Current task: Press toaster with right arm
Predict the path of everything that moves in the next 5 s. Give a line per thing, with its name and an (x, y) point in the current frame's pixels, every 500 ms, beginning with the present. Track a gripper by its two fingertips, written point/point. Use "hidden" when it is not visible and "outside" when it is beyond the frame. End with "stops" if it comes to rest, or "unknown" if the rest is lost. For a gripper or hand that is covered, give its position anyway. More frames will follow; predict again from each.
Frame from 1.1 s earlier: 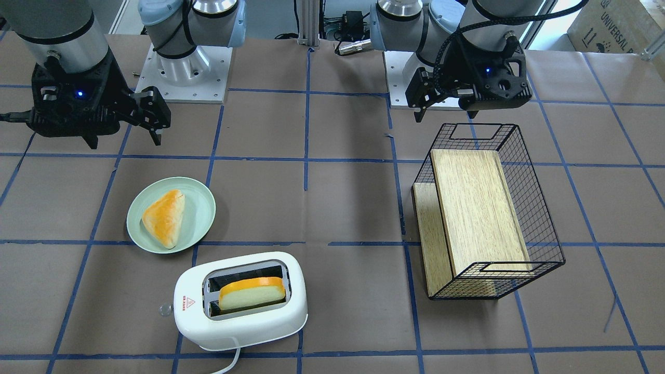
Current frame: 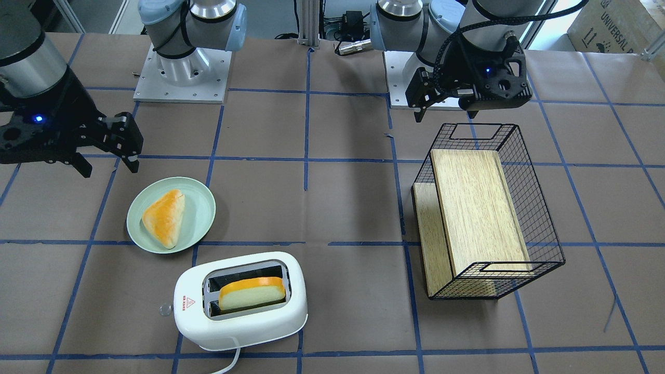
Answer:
toaster lever knob: (166, 309) (166, 309) (166, 309) (166, 309) (166, 309) (167, 310) (168, 312) (169, 315) stops
left gripper: (87, 176)/(135, 171) (118, 210)/(136, 205) (134, 245)/(139, 239) (140, 280)/(145, 274) (147, 307)/(151, 300) (156, 310)/(159, 304) (165, 312)/(168, 307) (170, 315)/(172, 310) (171, 319)/(173, 313) (172, 322)/(174, 316) (155, 319)/(169, 311)

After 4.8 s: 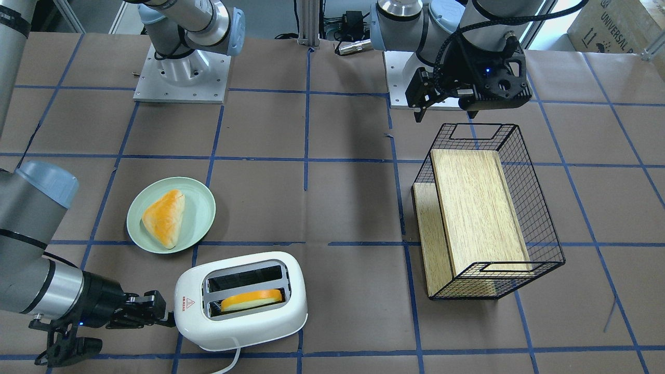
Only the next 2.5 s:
toaster lever knob: (171, 322) (168, 315) (164, 309) stops
bread slice with orange crust: (251, 305) (251, 299) (250, 292) stops
left gripper: (173, 323)/(175, 318) (134, 314)/(162, 302) (98, 301)/(150, 283) (105, 196)/(167, 182) (107, 162)/(168, 150) (107, 140)/(168, 130)

